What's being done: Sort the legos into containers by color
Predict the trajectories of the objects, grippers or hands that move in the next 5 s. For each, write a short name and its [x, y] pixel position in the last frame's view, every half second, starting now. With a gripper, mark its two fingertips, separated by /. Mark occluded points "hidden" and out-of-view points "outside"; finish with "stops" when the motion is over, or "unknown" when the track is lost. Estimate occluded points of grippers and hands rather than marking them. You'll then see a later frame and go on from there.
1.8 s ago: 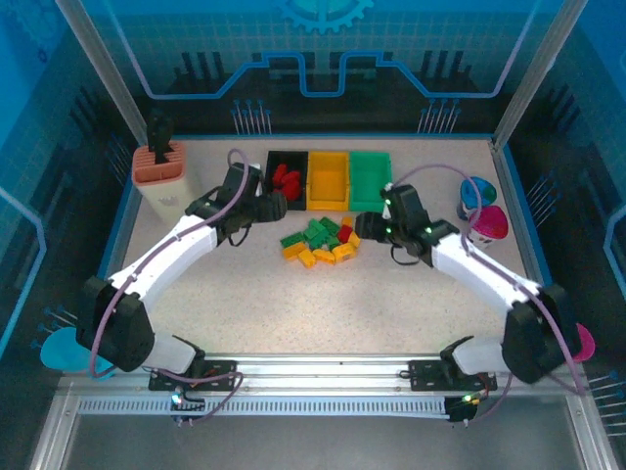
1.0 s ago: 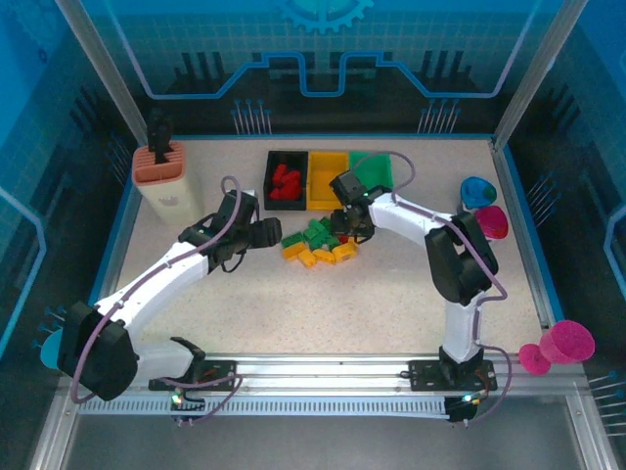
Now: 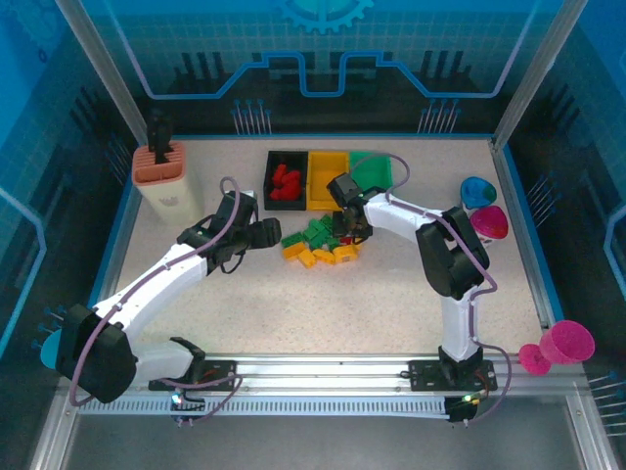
red lego brick: [346, 237] [350, 232] hidden hidden hidden [283, 182] stops
robot's left gripper: [247, 232]/[274, 229] [246, 233]/[272, 231] [242, 247]/[268, 244] [239, 252]/[264, 249] [238, 249]/[263, 246] [241, 252]/[266, 250] [255, 257]/[280, 256] [286, 264]/[311, 266] [298, 267]/[322, 267] [298, 263]/[320, 263] [299, 259]/[316, 260]
robot's right gripper: [341, 232]/[355, 232] [346, 228]/[356, 228] [327, 200]/[338, 200] [295, 178]/[305, 177] [283, 171]/[292, 171] [279, 168]/[296, 169] [297, 172]/[316, 173] [327, 192]/[346, 194] [351, 202]/[370, 205] [358, 208]/[376, 212] [360, 209]/[378, 213]

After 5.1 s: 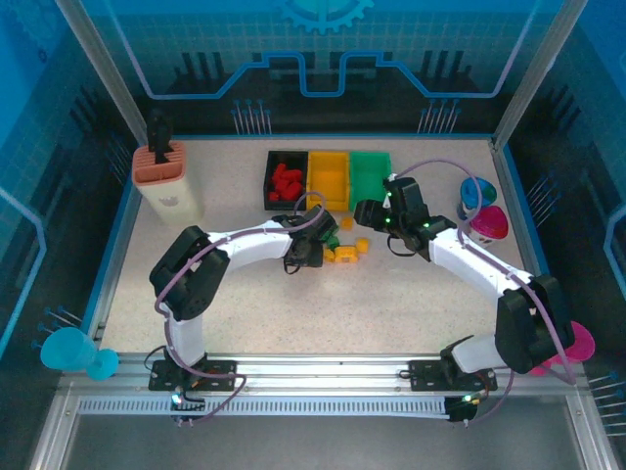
robot's left gripper: [300, 259]/[314, 260] [300, 248]/[310, 248] [310, 215]/[321, 215] [318, 185]/[328, 185] [315, 177]/[329, 178] [304, 181]/[327, 182] [280, 201]/[305, 202] [268, 221]/[293, 221] [267, 228]/[291, 227] [263, 232]/[288, 231] [262, 242]/[286, 242]
robot's right gripper: [360, 210]/[378, 214] [362, 214]/[380, 218] [370, 227]/[388, 231] [377, 238]/[396, 243] [379, 243]/[398, 248] [374, 250]/[393, 254] [359, 242]/[378, 245] [352, 236]/[371, 239] [354, 242]/[370, 244] [360, 241]/[370, 242] [345, 193]/[355, 194]

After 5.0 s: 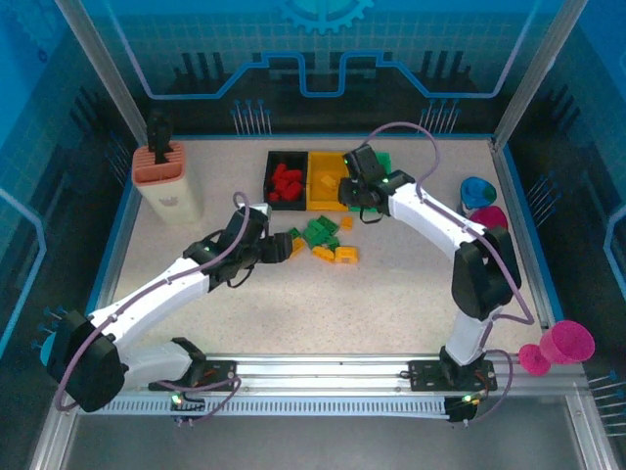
long yellow lego brick: [292, 248] [292, 248] [292, 248] [292, 248] [292, 248] hidden hidden hidden hidden [304, 212] hidden
robot's left gripper: [262, 242]/[286, 242] [264, 251]/[288, 251] [270, 255]/[294, 257] [278, 258]/[303, 261] [273, 261]/[297, 263] [277, 253]/[300, 255] [284, 251]/[304, 253] [294, 255]/[306, 256] [294, 246]/[304, 248] [302, 211]/[313, 213] [315, 187]/[325, 188]
robot's right gripper: [346, 194]/[356, 195] [325, 171]/[335, 171] [319, 174]/[335, 175] [330, 182]/[347, 182] [346, 198]/[365, 199] [360, 209]/[379, 211] [369, 213]/[388, 216] [371, 216]/[389, 219] [373, 220]/[391, 223] [377, 234]/[395, 237] [381, 246]/[399, 250]

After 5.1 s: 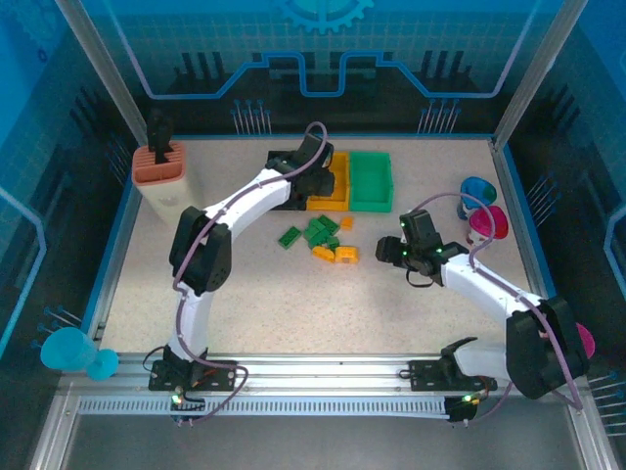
small yellow lego brick: [326, 194] [329, 195] [332, 196] [332, 196] [332, 196] [332, 196] [332, 196] [332, 196] [332, 196] [335, 196] [338, 195]
yellow arch lego brick: [346, 255] [346, 255] [346, 255] [346, 255] hidden hidden hidden hidden hidden [322, 193] [322, 195]
robot's left gripper: [316, 184]/[326, 185] [309, 178]/[331, 181] [301, 172]/[326, 175] [284, 206]/[309, 208] [275, 225]/[300, 227] [274, 229]/[298, 229] [273, 235]/[297, 236] [275, 258]/[298, 261] [276, 266]/[299, 270] [278, 266]/[301, 270] [291, 266]/[315, 271]
robot's right gripper: [382, 249]/[400, 253] [383, 251]/[400, 255] [373, 259]/[393, 263] [349, 249]/[372, 251] [339, 253]/[362, 252] [339, 258]/[360, 258] [340, 248]/[360, 247] [328, 196]/[347, 196] [317, 181]/[335, 181] [315, 188]/[338, 188] [323, 184]/[347, 184]

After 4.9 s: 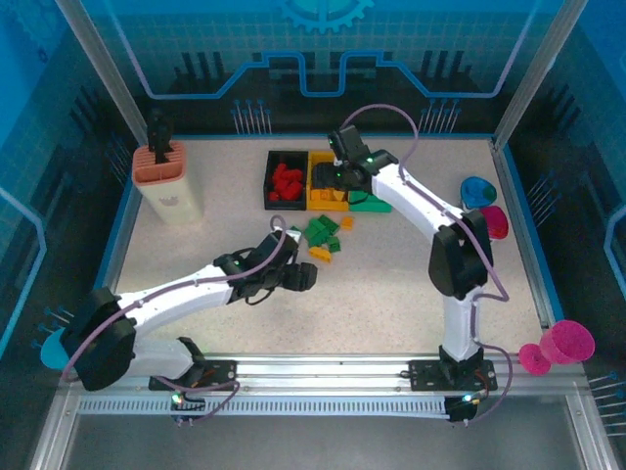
curved yellow lego brick: [320, 255] [320, 255] hidden hidden hidden hidden hidden hidden hidden hidden [335, 184]
robot's left gripper: [287, 268]/[311, 273] [301, 259]/[327, 265] [304, 255]/[330, 263] [309, 252]/[334, 261] [312, 253]/[330, 260] [314, 222]/[334, 227] [317, 186]/[337, 188] [319, 177]/[340, 178] [309, 180]/[339, 181] [285, 181]/[315, 182] [263, 219]/[292, 220]
robot's right gripper: [319, 180]/[343, 181] [341, 199]/[365, 201] [353, 208]/[377, 212] [355, 210]/[379, 214] [358, 212]/[381, 216] [361, 221]/[385, 225] [369, 242]/[392, 247] [368, 251]/[391, 256] [368, 255]/[391, 259] [356, 232]/[377, 236] [341, 217]/[360, 220]

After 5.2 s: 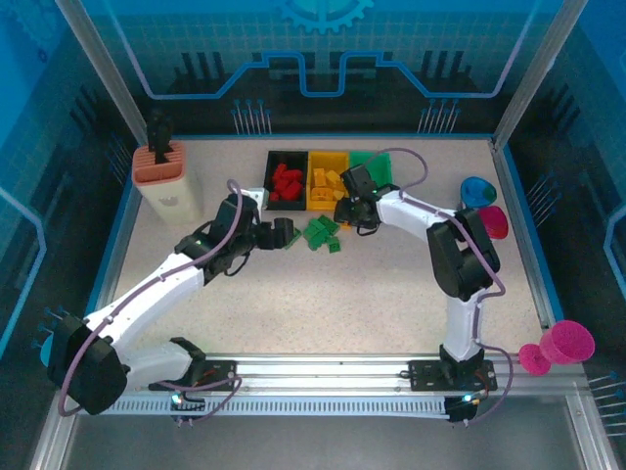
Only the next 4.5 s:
small yellow lego brick: [347, 222] hidden hidden hidden hidden hidden [331, 172] [331, 172] [331, 172] hidden
flat green lego brick: [290, 237] [290, 237] [290, 237] [290, 237] [290, 237] [290, 237] [290, 237] hidden [321, 163] [345, 169]
robot's left gripper: [259, 224]/[288, 225] [256, 227]/[285, 228] [255, 227]/[284, 228] [254, 226]/[282, 227] [253, 240]/[282, 240] [251, 248]/[279, 246] [264, 247]/[288, 247] [276, 239]/[296, 242] [291, 210]/[302, 211] [345, 189]/[355, 191]
robot's right gripper: [341, 217]/[359, 220] [343, 221]/[357, 224] [350, 227]/[362, 229] [356, 231]/[365, 232] [335, 174]/[345, 175] [320, 175]/[343, 174] [334, 204]/[358, 201] [363, 217]/[386, 218] [378, 216]/[401, 218] [385, 224]/[406, 228]

